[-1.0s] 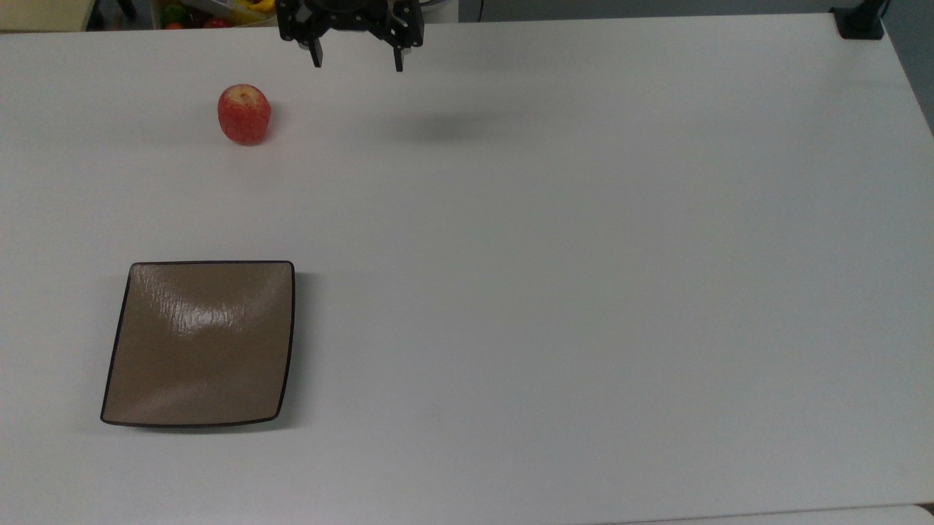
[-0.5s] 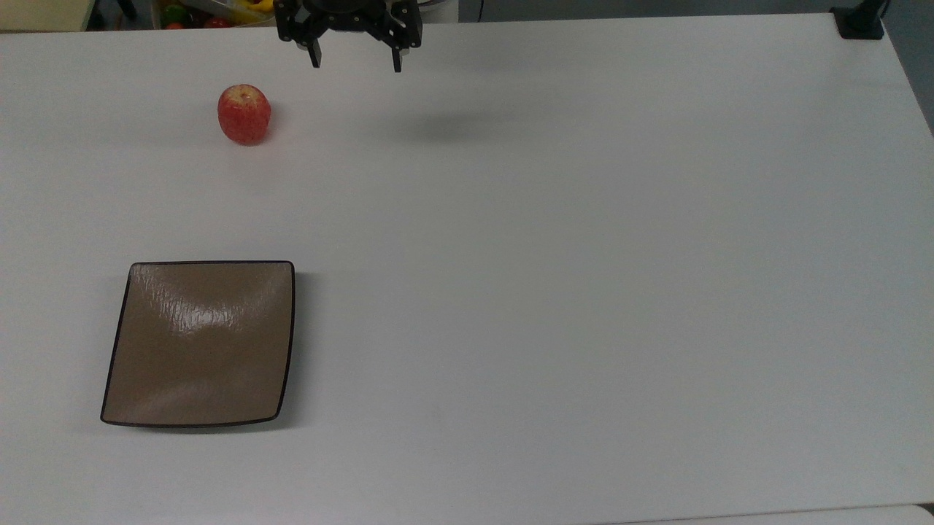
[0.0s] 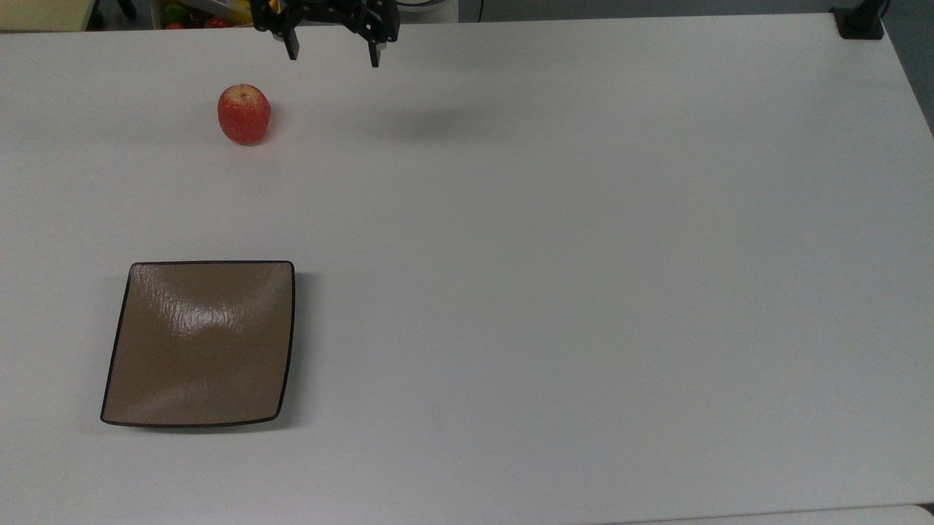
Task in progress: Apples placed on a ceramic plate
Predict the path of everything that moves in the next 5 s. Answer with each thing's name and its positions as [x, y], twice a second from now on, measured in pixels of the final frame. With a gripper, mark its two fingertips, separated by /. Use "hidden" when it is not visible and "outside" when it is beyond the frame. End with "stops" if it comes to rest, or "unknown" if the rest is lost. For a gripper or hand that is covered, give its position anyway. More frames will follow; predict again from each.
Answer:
red apple: [244, 114] [244, 114] [244, 114] [244, 114] [244, 114] [242, 115] [218, 122] [165, 153] [153, 223] [180, 291] [221, 348]
gripper: [296, 55]/[370, 62] [244, 65]/[316, 79] [211, 72]/[279, 88] [202, 88]/[265, 104] [214, 97]/[274, 110] [227, 101]/[271, 110] [196, 103]/[242, 115] [145, 138]/[191, 162] [133, 204]/[177, 229] [156, 258]/[207, 285] [148, 252]/[209, 285]

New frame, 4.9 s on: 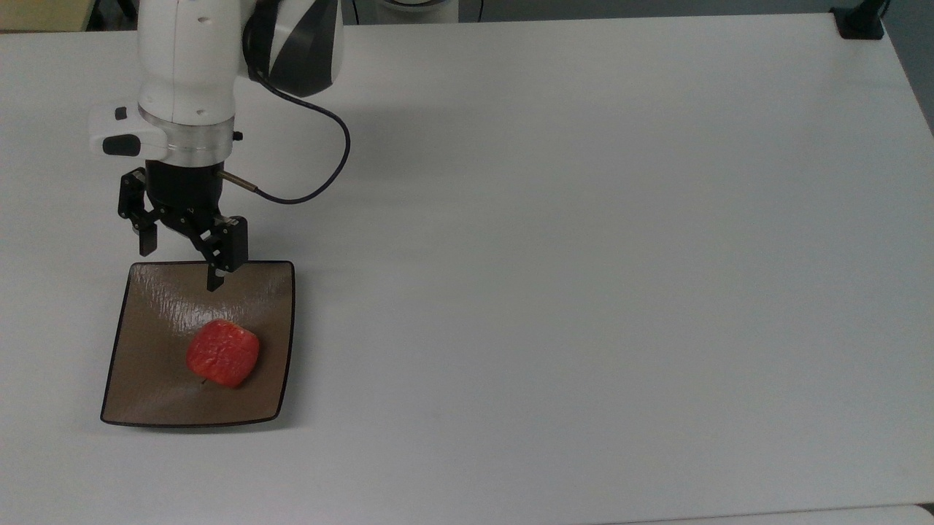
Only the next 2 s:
red apple: [223, 353] [211, 337] [187, 340] stops
gripper: [150, 253]/[211, 285] [173, 204]/[234, 238] [241, 127]/[310, 152] [304, 78]/[376, 91] [328, 56]/[401, 58]

